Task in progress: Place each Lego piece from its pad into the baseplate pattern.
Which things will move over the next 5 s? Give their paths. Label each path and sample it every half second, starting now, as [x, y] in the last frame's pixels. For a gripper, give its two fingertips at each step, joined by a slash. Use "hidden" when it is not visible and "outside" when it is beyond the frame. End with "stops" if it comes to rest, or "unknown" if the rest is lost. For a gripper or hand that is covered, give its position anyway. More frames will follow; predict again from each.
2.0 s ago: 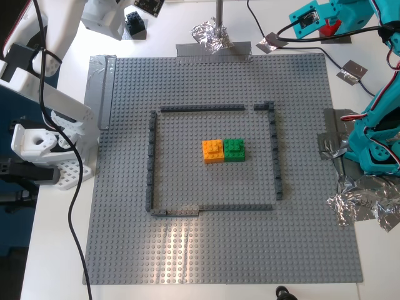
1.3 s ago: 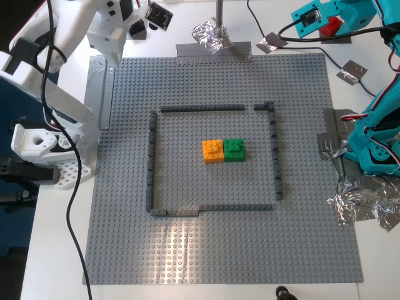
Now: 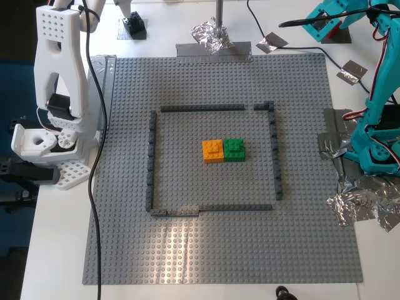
black Lego block: [134, 24] [134, 24] [134, 25] [134, 25] [133, 24] [129, 17] [128, 26] [137, 75] [152, 128] [174, 144] [185, 151]
red Lego block: [329, 26] [329, 26] [326, 26] [328, 29] [325, 31] [317, 29] hidden hidden [273, 75] [270, 109] [269, 127]
left gripper: [127, 17]/[135, 3] [132, 23]/[139, 9] [136, 24]/[133, 15] [137, 24]/[132, 16] [135, 24]/[130, 15] [129, 18]/[127, 8] [125, 27]/[128, 18] [131, 74]/[140, 68] [146, 126]/[157, 124] [167, 141]/[179, 140] [179, 148]/[191, 148]
right gripper: [327, 19]/[340, 29] [326, 19]/[338, 25] [323, 20]/[334, 27] [324, 22]/[333, 28] [320, 24]/[330, 29] [312, 23]/[321, 30] [298, 26]/[307, 33] [281, 37]/[291, 44] [269, 68]/[281, 71] [265, 103]/[277, 105] [263, 123]/[276, 123]

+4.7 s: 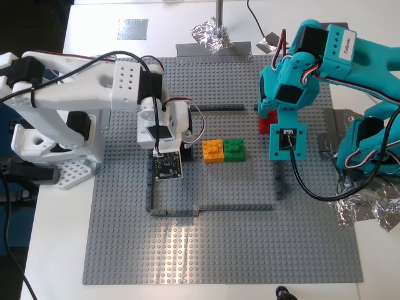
black Lego block: [182, 150] [187, 151] [192, 153] [190, 152] [189, 153] stops
red Lego block: [269, 122] [270, 130] [270, 137] [266, 141] [262, 146] [261, 149] hidden hidden hidden hidden hidden
left gripper: [176, 148]/[188, 147] [180, 149]/[192, 148] [184, 150]/[196, 150] [183, 150]/[195, 149] [183, 150]/[195, 150] [186, 152]/[200, 151] [180, 141]/[199, 137] [160, 93]/[173, 87] [140, 46]/[147, 36] [125, 19]/[129, 10] [115, 20]/[119, 11]
right gripper: [263, 118]/[276, 118] [263, 126]/[276, 126] [263, 135]/[276, 135] [258, 138]/[271, 138] [254, 142]/[268, 142] [250, 144]/[266, 145] [244, 144]/[265, 146] [244, 145]/[265, 146] [243, 145]/[266, 147] [244, 144]/[267, 146] [245, 137]/[269, 139]

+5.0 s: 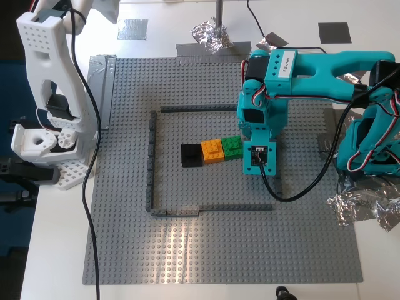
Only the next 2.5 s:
left gripper: [116, 24]/[119, 14] [116, 33]/[119, 24] [116, 42]/[119, 34] [117, 45]/[120, 39] stops
right gripper: [246, 136]/[269, 138] [267, 97]/[286, 105] [288, 59]/[303, 71] [309, 33]/[322, 48] [330, 25]/[341, 42] [340, 24]/[350, 41]

